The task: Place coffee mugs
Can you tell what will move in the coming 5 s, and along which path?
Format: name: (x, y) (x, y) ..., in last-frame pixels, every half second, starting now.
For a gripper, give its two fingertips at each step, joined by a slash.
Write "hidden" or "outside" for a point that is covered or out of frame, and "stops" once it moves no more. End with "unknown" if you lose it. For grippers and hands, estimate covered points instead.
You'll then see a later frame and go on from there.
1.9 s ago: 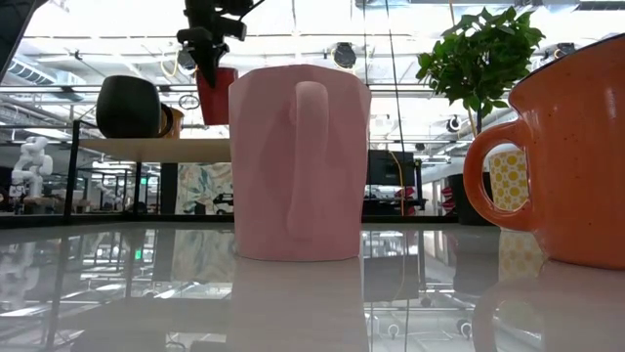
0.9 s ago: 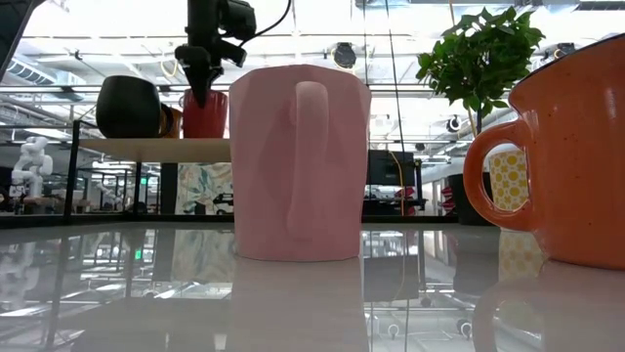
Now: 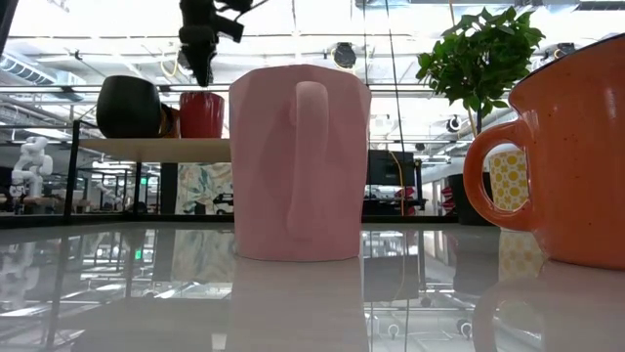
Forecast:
robot's left gripper: (206, 87)/(203, 87) (244, 72)/(249, 70) (248, 118)/(250, 119) (226, 124)/(228, 125) (212, 122)/(213, 124) (228, 103)/(229, 103) (246, 84)/(246, 81) (238, 39)/(240, 33) (224, 22)/(227, 15) stops
robot's right gripper: outside outside outside outside outside outside outside (540, 58)/(543, 62) (536, 117)/(541, 123) (531, 156)/(530, 157) (535, 176)/(534, 176)

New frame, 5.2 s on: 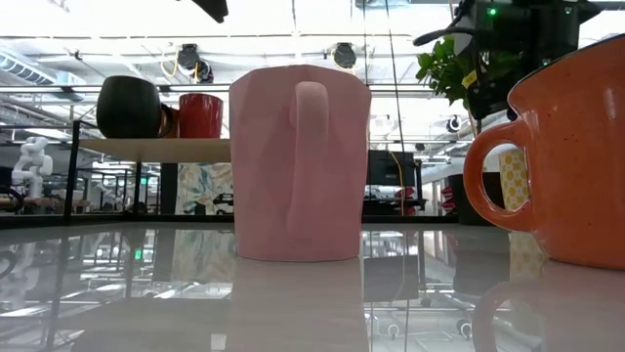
white mug with yellow pattern: (530, 189) (503, 154) (466, 95) (427, 30) (380, 5) (333, 2) (305, 17) (291, 45) (276, 73) hidden hidden
robot's left gripper: (221, 23)/(225, 16) (221, 23)/(225, 16) (221, 23)/(225, 16) (219, 23)/(224, 16) outside outside outside outside outside stops
robot's right gripper: (533, 176)/(533, 176) (500, 143)/(501, 144) (451, 60)/(451, 60) (410, 4)/(411, 5) outside outside outside outside (265, 45)/(265, 46) (276, 83)/(277, 84) (280, 96)/(281, 97)

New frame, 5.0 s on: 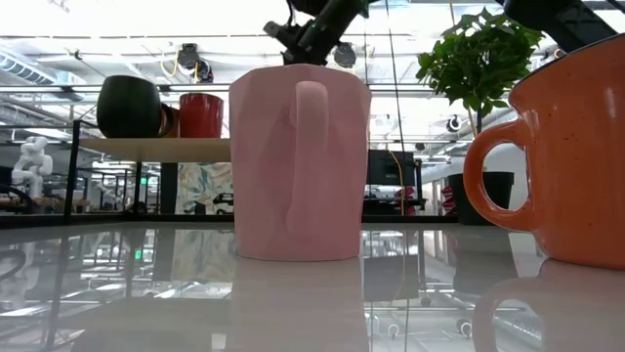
robot's left gripper: outside outside outside outside outside outside (249, 9)/(250, 6) (256, 34)/(257, 28) (270, 39)/(264, 38) (269, 78)/(253, 78) (267, 96)/(264, 96)
robot's right gripper: (280, 96)/(281, 97) (277, 95)/(282, 98) (271, 89)/(278, 94) (262, 81)/(269, 86) (258, 67)/(265, 73) outside/(309, 7) outside outside outside outside outside

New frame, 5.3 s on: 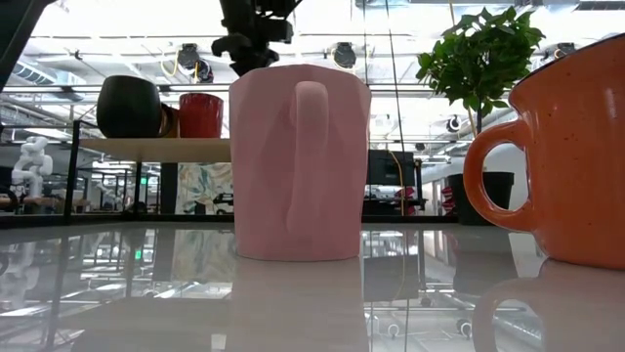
robot's left gripper: (262, 99)/(261, 99) (251, 106)/(251, 106) (249, 108)/(249, 108) (250, 107)/(253, 107) (244, 89)/(242, 89) (243, 91)/(238, 92) (234, 116)/(226, 117) (239, 117)/(238, 117) (244, 115)/(244, 115) stops

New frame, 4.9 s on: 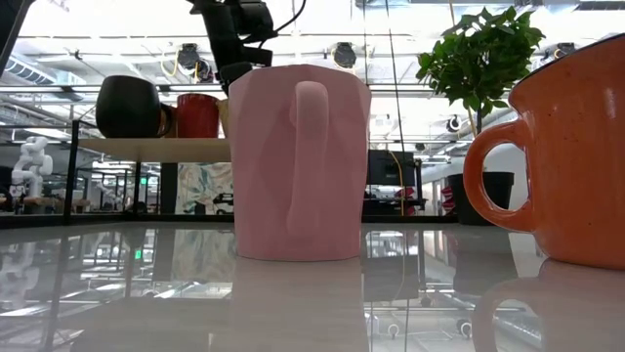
robot's left gripper: (244, 115)/(245, 116) (248, 111)/(250, 113) (251, 109)/(255, 111) (244, 78)/(254, 83) (261, 42)/(273, 34) (261, 14)/outside outside outside outside outside outside
robot's right gripper: outside outside outside outside outside outside outside outside outside outside (567, 7)/(566, 8)

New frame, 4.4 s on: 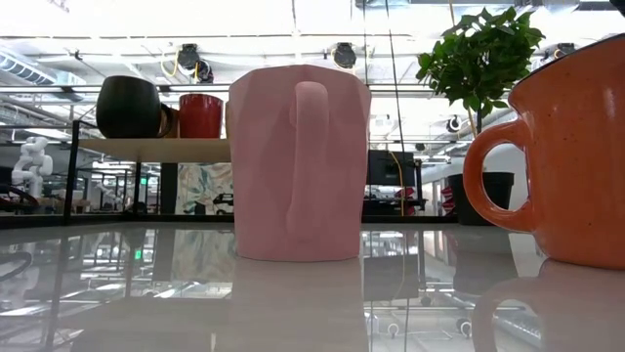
light green mug: hidden hidden hidden (311, 44) (300, 56) (303, 54) hidden hidden hidden hidden hidden
robot's left gripper: outside outside outside outside (138, 13)/outside (155, 28)/(163, 8) (167, 40)/(178, 25) (173, 42)/(182, 26) stops
robot's right gripper: outside outside (424, 40)/(424, 41) (327, 64)/(327, 65) (314, 65)/(315, 66) (321, 64)/(321, 64) (320, 85)/(320, 85) (314, 100)/(315, 101) (314, 109)/(315, 109) (311, 108)/(312, 108) (308, 106)/(314, 109)

